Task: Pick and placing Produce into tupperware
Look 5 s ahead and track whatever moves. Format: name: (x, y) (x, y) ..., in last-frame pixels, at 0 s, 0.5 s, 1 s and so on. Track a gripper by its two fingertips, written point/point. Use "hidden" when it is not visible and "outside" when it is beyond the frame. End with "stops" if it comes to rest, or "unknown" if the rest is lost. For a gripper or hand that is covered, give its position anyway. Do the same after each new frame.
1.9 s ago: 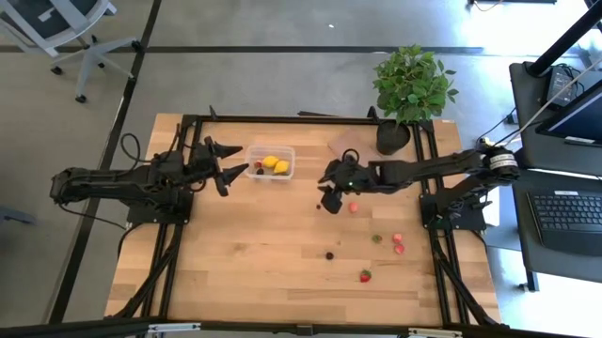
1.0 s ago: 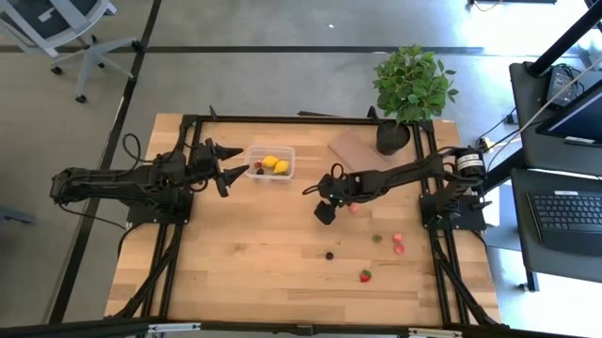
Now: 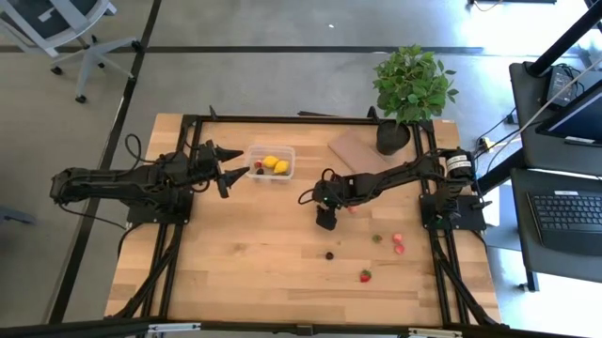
robot's right gripper: (318, 213)/(322, 199) (318, 209)/(320, 202) (319, 207)/(320, 205) (297, 181)/(298, 179) (275, 165)/(276, 163) (279, 171)/(280, 168) (277, 173)/(281, 164) (277, 169)/(283, 155) (334, 187)/(337, 171) (349, 210)/(351, 195) (352, 212)/(354, 197)

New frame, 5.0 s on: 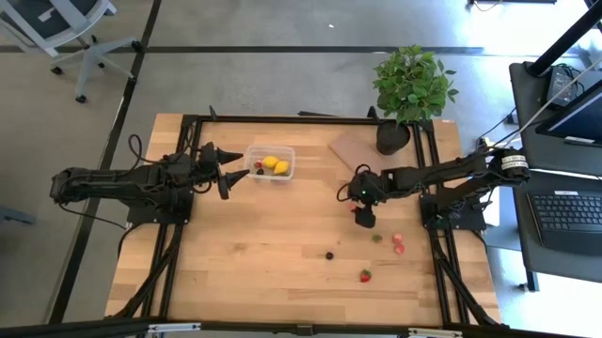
pink berry: (353, 207) (353, 207) (353, 207) hidden (282, 145) hidden hidden hidden (285, 173) stops
robot's right gripper: (352, 212)/(354, 197) (350, 215)/(351, 202) (350, 213)/(351, 205) (321, 197)/(322, 193) (279, 149)/(280, 144) (275, 162)/(277, 158) (279, 168)/(281, 163) (281, 170)/(285, 158) (304, 199)/(301, 184) (322, 247)/(317, 233) (330, 267)/(325, 252)

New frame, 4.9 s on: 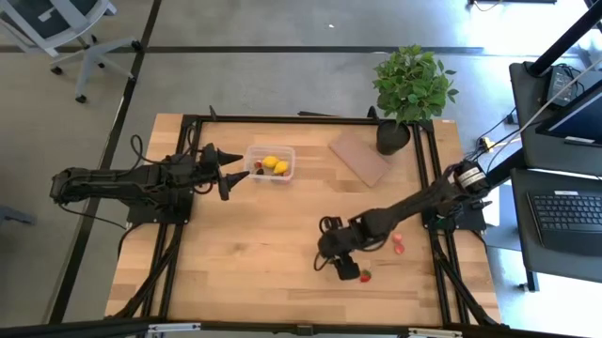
blackberry: hidden hidden hidden hidden (282, 166) (271, 146) hidden hidden hidden hidden (276, 173)
robot's right gripper: (329, 264)/(325, 249) (330, 264)/(327, 249) (329, 263)/(326, 251) (327, 254)/(326, 248) (278, 172)/(279, 164) (268, 148)/(271, 142) (277, 168)/(279, 162) (277, 170)/(281, 161) (289, 171)/(290, 156) (351, 213)/(347, 196) (367, 267)/(359, 254)

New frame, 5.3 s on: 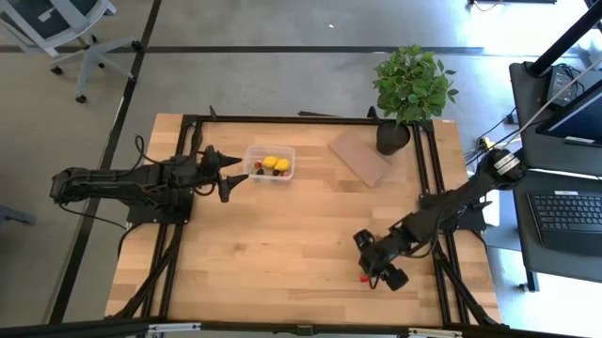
red strawberry: (365, 276) hidden hidden hidden (279, 160) (272, 159) hidden hidden hidden hidden (275, 172)
robot's right gripper: (370, 279)/(360, 266) (369, 286)/(359, 274) (367, 283)/(360, 275) (355, 264)/(350, 257) (282, 183)/(282, 173) (265, 156)/(267, 148) (271, 165)/(273, 158) (271, 162)/(273, 155) (271, 165)/(274, 155) (300, 174)/(302, 161) (332, 198)/(331, 183)

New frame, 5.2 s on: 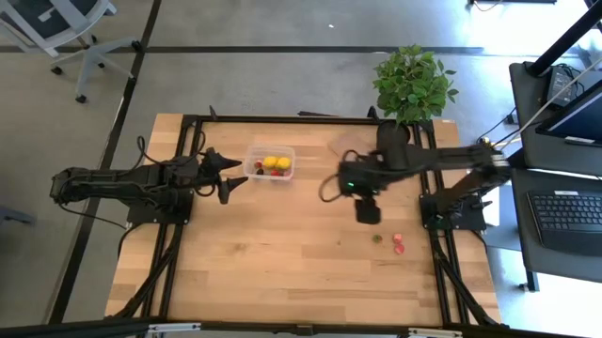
green berry: (377, 238) (377, 238) hidden hidden hidden (294, 185) (270, 140) hidden hidden hidden hidden
robot's right gripper: (355, 206)/(355, 191) (383, 233)/(382, 219) (380, 248)/(378, 235) (379, 245)/(378, 234) (374, 245)/(374, 239) (306, 213)/(304, 207) (265, 148)/(266, 142) (279, 166)/(281, 161) (282, 167)/(284, 161) (280, 167)/(284, 155) (320, 174)/(320, 159)

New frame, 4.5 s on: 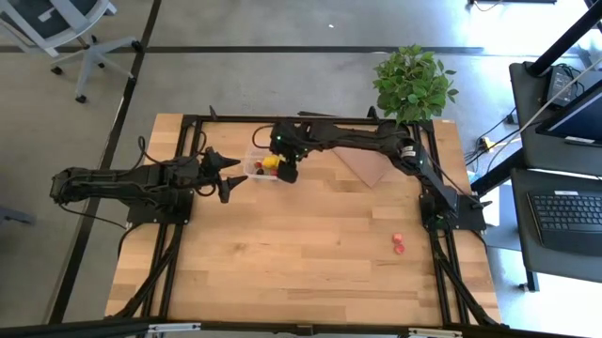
pink berry: (397, 238) (397, 238) (397, 238) hidden hidden hidden hidden (333, 223) (305, 174) hidden hidden
robot's right gripper: (280, 167)/(284, 155) (320, 174)/(320, 159) (378, 200)/(386, 188) (393, 225)/(405, 217) (392, 239)/(404, 230) (393, 249)/(403, 241) (395, 246)/(399, 243) (367, 251)/(369, 248) (299, 168)/(300, 165) (271, 150)/(272, 147) (281, 165)/(282, 162)

